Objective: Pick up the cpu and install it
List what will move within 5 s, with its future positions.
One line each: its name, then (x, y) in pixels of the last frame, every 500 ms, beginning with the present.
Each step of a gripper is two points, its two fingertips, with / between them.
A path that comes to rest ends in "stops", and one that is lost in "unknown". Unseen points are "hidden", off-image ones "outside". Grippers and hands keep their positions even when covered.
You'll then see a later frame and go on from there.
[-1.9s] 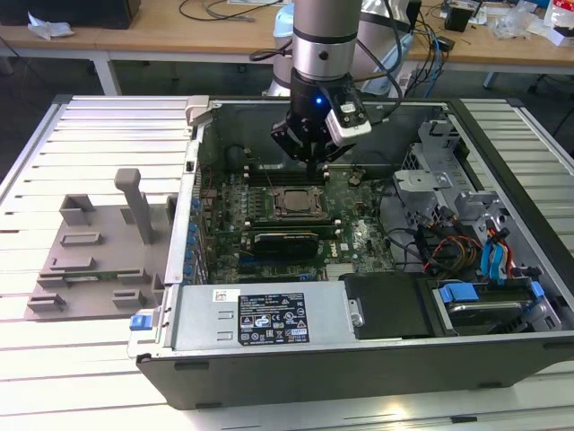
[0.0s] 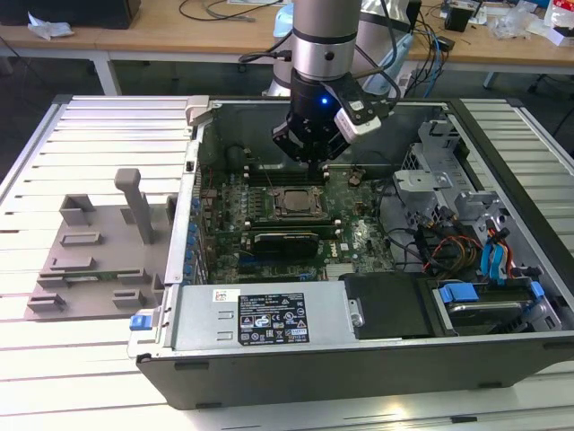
gripper: (312, 178)/(311, 178) (307, 178)/(307, 178) (301, 178)/(300, 178) (293, 179)/(292, 179) (281, 179)/(281, 179) (273, 178)/(273, 178) (266, 177)/(265, 177) (254, 170)/(254, 170) (259, 168)/(259, 168) (264, 168)/(263, 168) (267, 169)/(267, 169)

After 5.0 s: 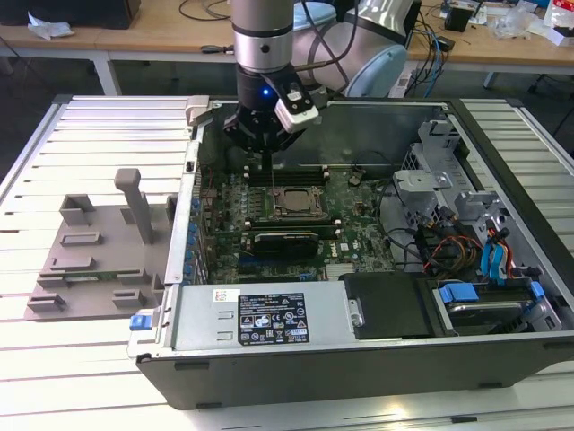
thin metal CPU socket lever: (273, 175) (280, 176) (287, 178) (292, 179) (292, 179) (293, 180) (293, 180) (294, 182) (294, 184) stops
gripper: (267, 169)/(267, 169) (274, 170)/(273, 170) (276, 171)/(276, 171) (279, 174)/(279, 174) (285, 175)/(284, 175) (290, 178)/(290, 178) (291, 179)/(291, 179) (293, 181)/(293, 181) (296, 183)/(296, 183) (299, 185)/(298, 185) (303, 187)/(302, 187)

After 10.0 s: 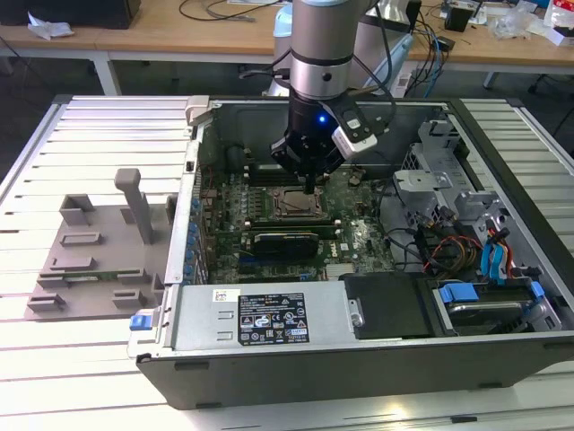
gripper: (309, 191)/(309, 191) (309, 191)/(309, 191) (310, 200)/(310, 200) (311, 205)/(311, 205) (298, 209)/(298, 209) (291, 210)/(291, 210) (281, 213)/(281, 213) (276, 220)/(276, 220) (273, 220)/(273, 220) (271, 218)/(271, 218) (269, 219)/(268, 219)

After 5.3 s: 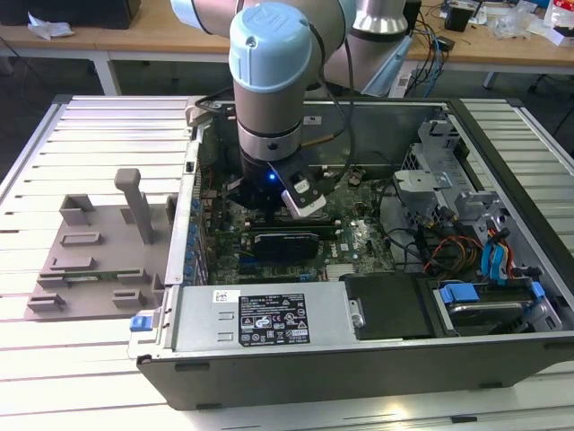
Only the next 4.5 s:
gripper: (270, 218)/(270, 218) (270, 216)/(270, 216) (270, 216)/(270, 216) (271, 205)/(271, 205) (273, 200)/(273, 200) (277, 200)/(277, 200) (282, 200)/(281, 200) (284, 199)/(284, 199) (294, 187)/(293, 187) (294, 187)/(293, 187)

